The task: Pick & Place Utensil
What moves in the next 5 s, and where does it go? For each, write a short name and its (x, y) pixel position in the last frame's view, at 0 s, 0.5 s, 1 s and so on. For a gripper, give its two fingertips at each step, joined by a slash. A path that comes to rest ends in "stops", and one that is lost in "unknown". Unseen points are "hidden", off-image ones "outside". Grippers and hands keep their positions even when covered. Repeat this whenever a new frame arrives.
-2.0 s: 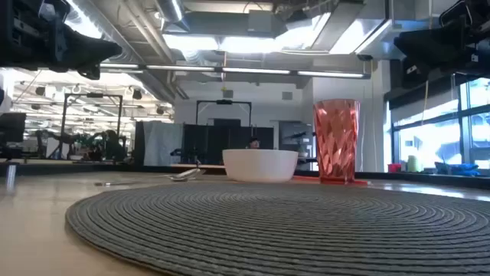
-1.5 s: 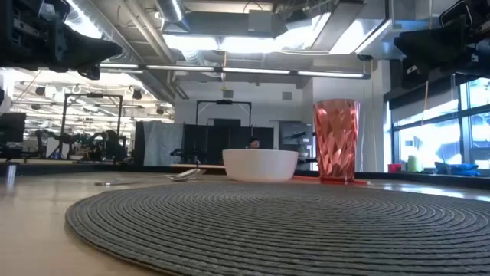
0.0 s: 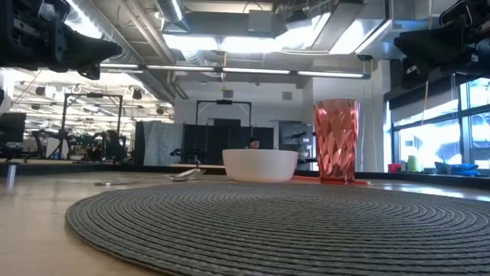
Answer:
robot's left gripper: (119, 48)/(119, 48) (119, 49)/(119, 48) (119, 49)/(119, 48) (114, 36)/(113, 36) (120, 9)/(120, 9) (152, 21)/(153, 21) (179, 80)/(179, 80) (179, 82)/(179, 82) (209, 97)/(209, 96) (263, 101)/(265, 100) (261, 138)/(265, 139)
robot's right gripper: (402, 35)/(397, 39) (402, 35)/(397, 39) (402, 35)/(397, 39) (402, 35)/(397, 39) (402, 35)/(397, 39) (401, 35)/(396, 40) (401, 40)/(396, 45) (400, 48)/(396, 52) (400, 52)/(396, 55) stops

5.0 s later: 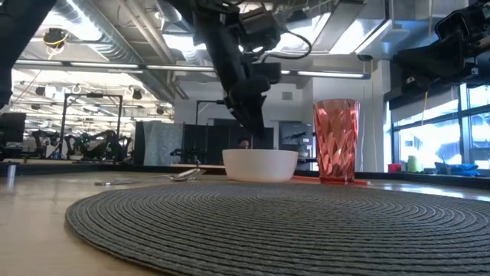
white bowl: (260, 166) (260, 166) (260, 166) (260, 166) (261, 166) (257, 156) (248, 143) (257, 134) (279, 127) (305, 158) (309, 158)
robot's left gripper: (261, 138)/(265, 139) (262, 138)/(265, 140) (259, 153)/(262, 154) (258, 155)/(262, 157) (256, 166)/(257, 169) (256, 166)/(256, 166) (254, 139)/(254, 139) (257, 126)/(257, 126) (301, 118)/(301, 118) (325, 162)/(326, 162) (325, 164)/(326, 164)

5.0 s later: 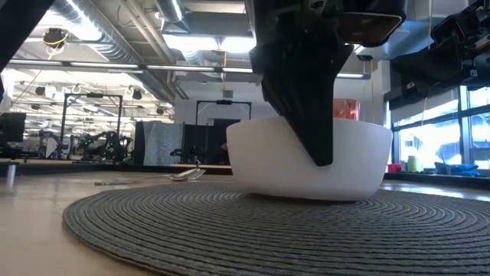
robot's left gripper: (325, 164)/(326, 164) (319, 165)/(323, 164) (323, 38)/(323, 18) outside (213, 22)/(213, 22) (170, 33)/(170, 33) (154, 49)/(154, 49) (149, 59)/(149, 59) (136, 41)/(136, 41) stops
robot's right gripper: (398, 60)/(394, 64) (398, 60)/(394, 64) (398, 60)/(394, 64) (398, 60)/(394, 64) (398, 60)/(394, 64) (394, 65)/(390, 68) (388, 63)/(385, 66) (390, 62)/(387, 65) (387, 64)/(384, 67) (384, 47)/(384, 47) (329, 30)/(329, 31)

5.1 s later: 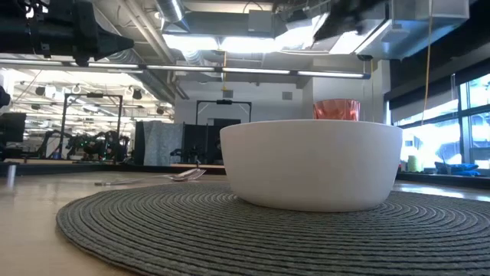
red straw: hidden hidden hidden hidden hidden hidden hidden hidden (252, 123) (260, 38) (304, 4)
robot's right gripper: (312, 40)/(312, 41) (252, 95)/(261, 97) (263, 147)/(277, 145) (267, 166)/(281, 164) (276, 175)/(289, 174) (284, 183)/(294, 183) (285, 185)/(286, 185) (264, 173)/(264, 173) (212, 100)/(212, 100) outside outside

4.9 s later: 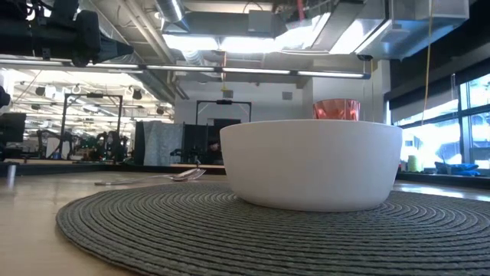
red straw: (298, 2) (326, 14) (345, 29) (335, 45) (333, 58) (338, 95) (338, 114) (341, 118) (346, 119) stops
red faceted tumbler: (336, 141) (336, 141) (336, 141) (336, 141) (336, 141) (336, 141) (339, 141) (349, 141) (359, 142) stops
robot's right gripper: outside outside outside (332, 14)/(332, 14) (330, 33)/(330, 33) (332, 63)/(332, 63) (333, 78)/(333, 78) (326, 90)/(326, 91) (324, 79)/(326, 83) (368, 40)/(365, 47) (389, 26)/(388, 26)

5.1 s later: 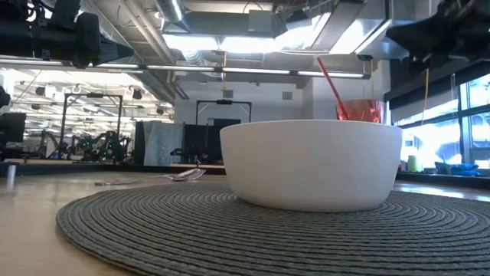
robot's right gripper: (386, 34)/(386, 35) (380, 53)/(380, 53) (381, 53)/(380, 54) (381, 55)/(380, 57) (380, 59)/(380, 61) (380, 59)/(380, 61) (381, 57)/(380, 58) (373, 28)/(370, 33) (358, 56)/(352, 62) (368, 48)/(360, 58) (374, 90)/(366, 94)

